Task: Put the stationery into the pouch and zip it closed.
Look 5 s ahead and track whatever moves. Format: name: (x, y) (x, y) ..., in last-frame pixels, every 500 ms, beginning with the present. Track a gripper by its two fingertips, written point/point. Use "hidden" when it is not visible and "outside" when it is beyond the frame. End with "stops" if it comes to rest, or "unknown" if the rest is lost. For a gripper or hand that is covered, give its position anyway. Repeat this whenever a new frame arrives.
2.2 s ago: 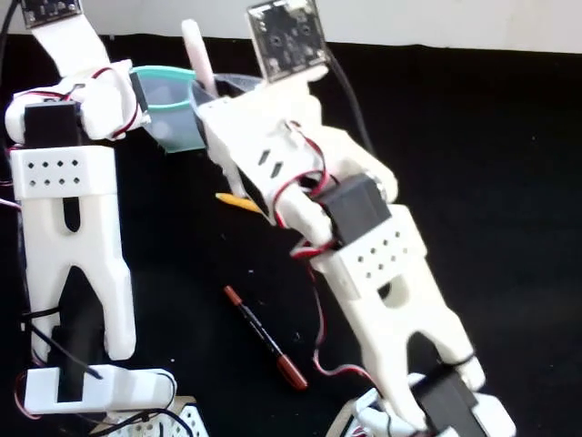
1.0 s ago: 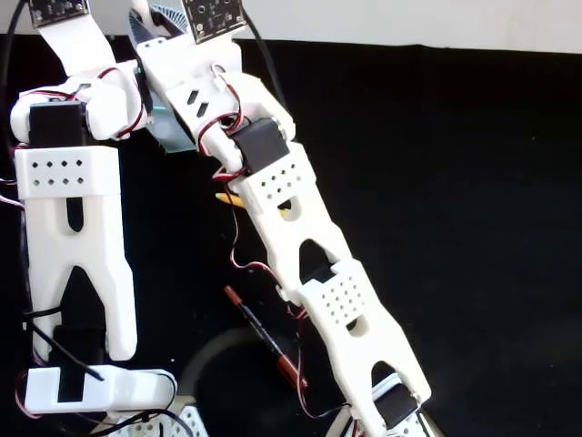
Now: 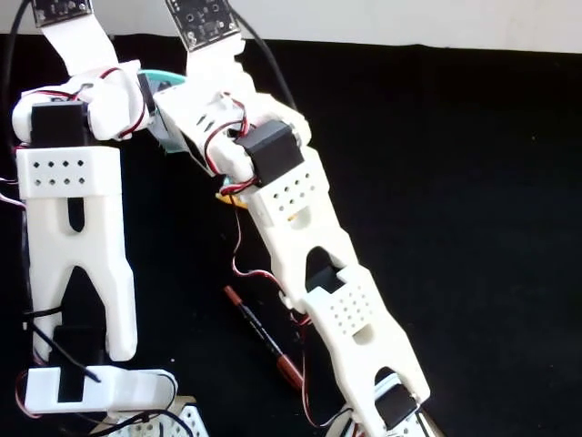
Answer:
black marker with red caps: (266, 338) (266, 338) (266, 338) (266, 338) (266, 338) (266, 338) (266, 338) (266, 338) (265, 338) (257, 304) (245, 248)
right gripper: (170, 100)/(190, 91) (187, 127)/(214, 114) (200, 153)/(226, 139) (213, 179)/(239, 164) (223, 213)/(249, 197) (225, 274)/(250, 257) (233, 309)/(255, 292) (238, 315)/(255, 302) (243, 321)/(255, 312) (240, 289)/(250, 283) (230, 233)/(243, 227)

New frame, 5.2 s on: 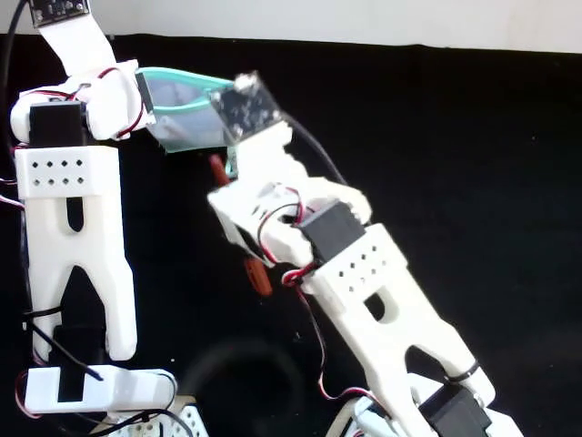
black marker with red caps: (240, 226) (216, 157) (192, 87) (171, 33) (163, 46) (170, 78) (174, 98) hidden hidden hidden (179, 108)
right gripper: (226, 210)/(240, 205) (205, 136)/(219, 132) (183, 62)/(198, 59) (163, 4)/(179, 1) (155, 18)/(170, 14) (162, 61)/(177, 57) (167, 93)/(183, 87) (167, 107)/(190, 94) (187, 118)/(212, 103) (212, 129)/(238, 112) (229, 141)/(254, 123)

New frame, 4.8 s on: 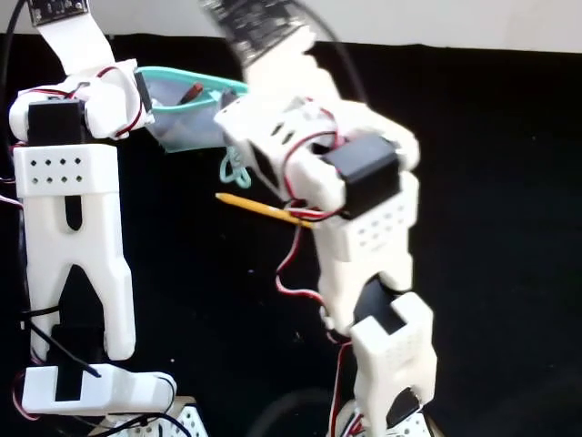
orange pen: (272, 211) (272, 211) (272, 211) (272, 211) (272, 211) (272, 211) (271, 211) (269, 214) (267, 219) (263, 228) (245, 196)
left gripper: (138, 105)/(137, 110) (138, 102)/(137, 108) (138, 100)/(137, 105) (137, 97)/(136, 103) (134, 97)/(133, 103) (131, 97)/(130, 103) stops
right gripper: (227, 135)/(254, 117) (230, 150)/(255, 132) (233, 166)/(257, 147) (236, 181)/(258, 161) (246, 203)/(261, 181) (250, 214)/(260, 193) (251, 214)/(256, 200) (249, 212)/(253, 202) (245, 212)/(250, 203) (236, 216)/(243, 207) (222, 178)/(232, 170)

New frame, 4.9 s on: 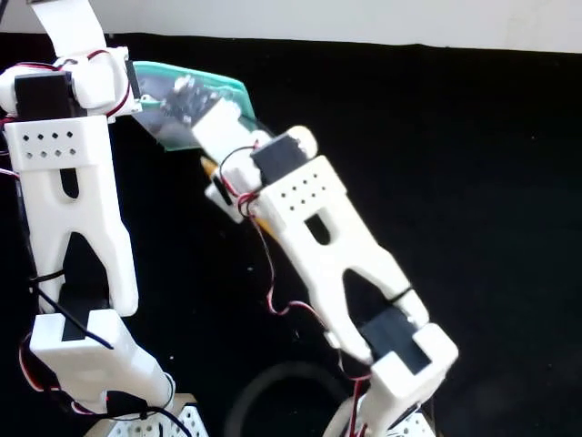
orange pen: (251, 209) (219, 141) (184, 67) (170, 37) (165, 45) (161, 54) (161, 75) (156, 111) (152, 117) hidden hidden
right gripper: (227, 192)/(236, 184) (201, 119)/(214, 114) (170, 40)/(185, 36) (156, 5)/(172, 1) (152, 12)/(167, 8) (150, 25)/(165, 20) (153, 66)/(168, 62) (151, 114)/(164, 106) (150, 120)/(164, 109) (154, 101)/(173, 85) (170, 101)/(192, 85)

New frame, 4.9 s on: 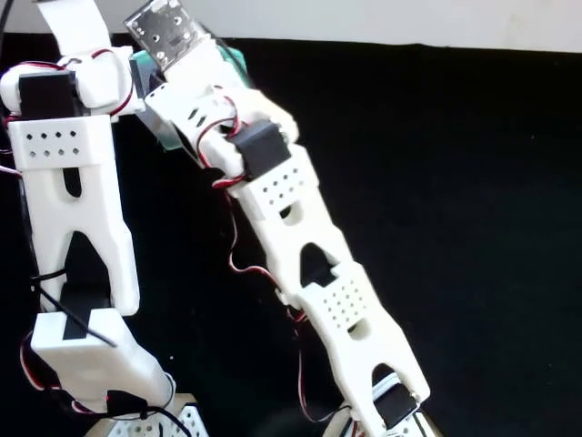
translucent teal zipper pouch: (193, 96) (192, 101) (192, 105) (192, 105) (196, 103) (201, 101) (201, 108) (199, 118) (198, 128) (191, 129) (189, 129)
pale pink pen: hidden hidden hidden hidden hidden (211, 132) (212, 140) (213, 150) (214, 159) (210, 159) (209, 158)
black marker with red caps: hidden hidden (150, 110) (150, 110) (158, 107) (166, 104) (170, 108) (174, 113) (178, 118) (168, 117) (164, 116)
orange pen: hidden hidden (161, 111) (161, 111) (167, 108) (173, 104) (174, 108) (174, 114) (174, 119) (163, 119) (159, 119)
left gripper: (133, 97)/(132, 103) (131, 98)/(130, 104) (129, 99)/(128, 105) (129, 99)/(128, 105) (137, 94)/(136, 100) (144, 89)/(143, 95) (144, 91)/(143, 97) (141, 95)/(140, 101) (139, 99)/(138, 105) (127, 98)/(126, 104) (123, 98)/(122, 104)
right gripper: (165, 98)/(186, 83) (191, 112)/(213, 95) (216, 125)/(239, 106) (208, 128)/(233, 114) (282, 119)/(308, 111) (356, 110)/(383, 108) (371, 109)/(398, 108) (371, 109)/(398, 109) (371, 110)/(398, 109) (370, 123)/(397, 122) (369, 132)/(396, 131)

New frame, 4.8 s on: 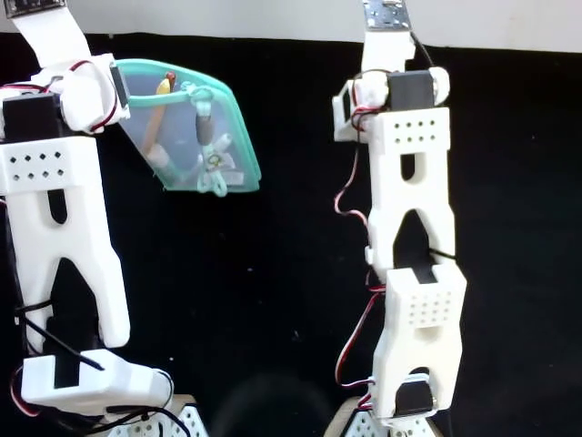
translucent teal zipper pouch: (186, 128) (193, 131) (196, 131) (210, 132) (215, 137) (216, 141) stops
pale pink pen: (207, 157) (211, 161) (213, 163) (220, 165) (225, 169) (229, 174) stops
black marker with red caps: (161, 115) (169, 118) (174, 119) (191, 121) (194, 130) (193, 139) (212, 172) stops
orange pen: (156, 117) (165, 121) (169, 121) (186, 125) (193, 133) (195, 141) (208, 168) stops
left gripper: (119, 96)/(118, 102) (129, 101)/(128, 106) (135, 102)/(134, 108) (156, 103)/(155, 108) (161, 108)/(160, 113) (160, 114)/(159, 119) stops
right gripper: (369, 132)/(396, 131) (369, 132)/(396, 131) (369, 132)/(396, 131) (369, 132)/(396, 131) (369, 132)/(396, 131) (369, 132)/(396, 131) (322, 123)/(348, 119) (316, 127)/(343, 121) (317, 155)/(343, 147) (300, 186)/(326, 179) (283, 217)/(310, 212)

